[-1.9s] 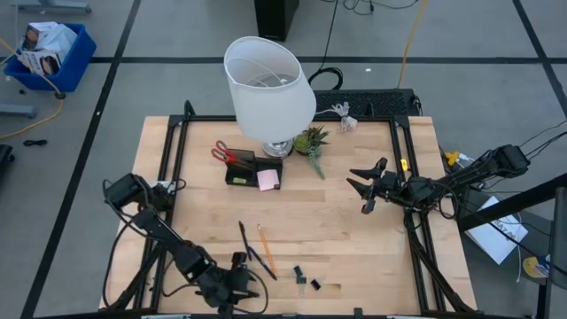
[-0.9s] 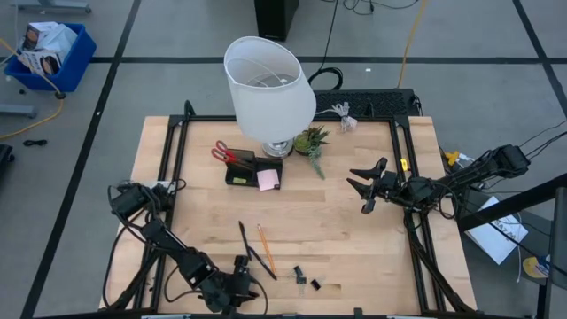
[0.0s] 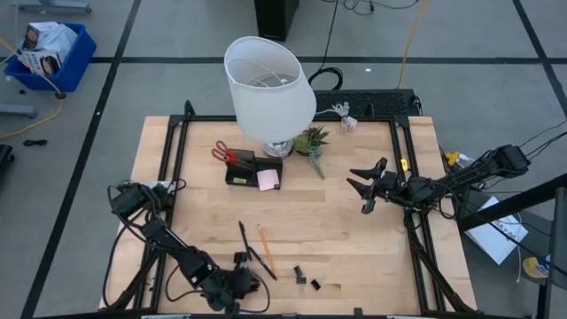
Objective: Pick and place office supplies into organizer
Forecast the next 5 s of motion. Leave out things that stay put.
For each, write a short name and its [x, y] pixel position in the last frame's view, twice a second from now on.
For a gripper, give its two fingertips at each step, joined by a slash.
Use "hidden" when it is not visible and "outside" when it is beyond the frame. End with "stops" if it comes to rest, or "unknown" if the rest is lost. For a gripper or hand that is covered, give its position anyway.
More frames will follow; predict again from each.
robot's left gripper: [254, 278]/[254, 286] [254, 281]/[254, 284] [251, 274]/[251, 276] [249, 242]/[249, 244] [247, 223]/[248, 225] [241, 197]/[241, 198] [235, 189]/[235, 190] [235, 194]/[235, 196] [232, 217]/[231, 219] [234, 199]/[234, 207] [225, 205]/[226, 213]

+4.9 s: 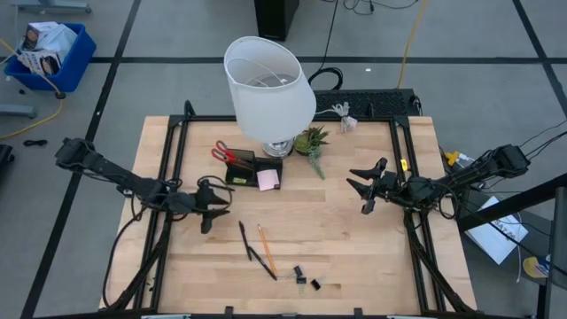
robot's left gripper: [229, 203]/[229, 211] [214, 195]/[216, 203] [208, 189]/[209, 198] [198, 183]/[200, 191] [212, 180]/[213, 188] [219, 178]/[221, 186] [235, 174]/[241, 179] [254, 173]/[260, 176] [253, 196]/[260, 197] [272, 223]/[277, 223] [273, 226]/[276, 225]

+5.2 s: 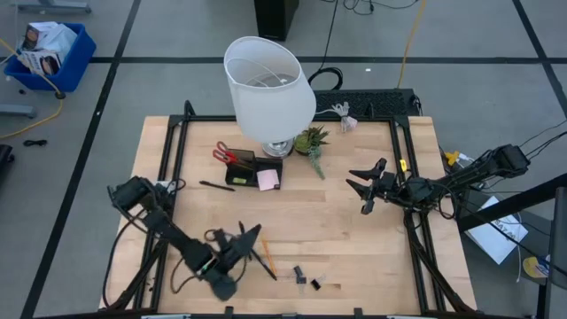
robot's left gripper: [259, 225]/[260, 224] [279, 229]/[286, 236] [306, 294]/[304, 310] [309, 301]/[298, 309] [281, 289]/[271, 295] [270, 288]/[261, 295] [283, 282]/[275, 291] [288, 277]/[281, 286] [282, 287]/[274, 295] [280, 256]/[277, 267] [241, 223]/[245, 232]

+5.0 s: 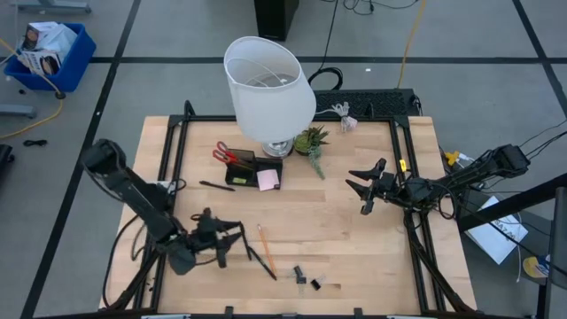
robot's left gripper: [241, 223]/[245, 232] [234, 223]/[236, 233] [230, 190]/[234, 199] [210, 190]/[212, 195] [210, 184]/[213, 193] [212, 174]/[215, 184] [213, 177]/[216, 186] [214, 177]/[216, 186] [210, 184]/[212, 188] [210, 177]/[211, 177] [204, 171]/[204, 171]

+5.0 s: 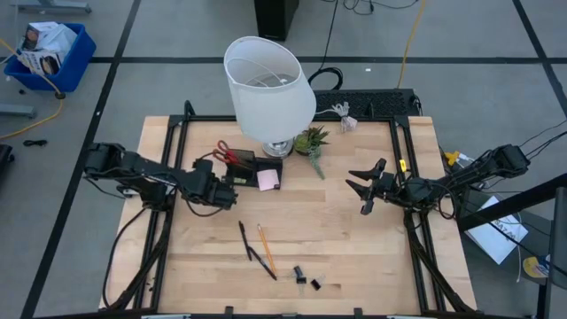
slim black pen: hidden hidden hidden [219, 189] [229, 202] [234, 215] [235, 218] [234, 218] [236, 219] [239, 221] [240, 223]
robot's left gripper: [204, 171]/[204, 171] [201, 172]/[201, 172] [204, 173]/[204, 173] [208, 180]/[209, 180] [218, 200]/[218, 200] [228, 218]/[230, 218] [226, 223]/[232, 228] [224, 224]/[231, 231] [225, 226]/[226, 228] stops

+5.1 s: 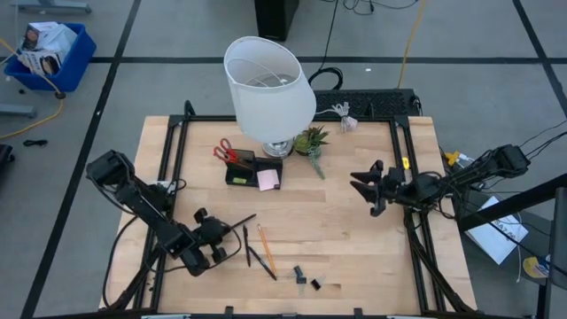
slim black pen: [240, 223] [246, 224] [254, 226] [262, 222] [271, 222] [270, 225] [272, 227] [274, 223] [268, 213] [258, 199] [250, 185]
robot's left gripper: [229, 228]/[229, 230] [234, 231]/[235, 233] [243, 231]/[244, 233] [251, 229]/[253, 231] [260, 229]/[261, 231] [264, 231]/[265, 233] [267, 232]/[268, 235] [265, 241]/[266, 246] [249, 247]/[250, 252] [239, 245]/[240, 251] [237, 240]/[239, 245]
robot's right gripper: [350, 183]/[350, 176] [331, 201]/[332, 194] [282, 226]/[281, 217] [268, 237]/[266, 230] [270, 231]/[267, 224] [268, 226]/[266, 220] [266, 218]/[266, 218] [268, 213]/[268, 213] [259, 208]/[259, 208] [243, 194]/[243, 194] [231, 185]/[231, 185]

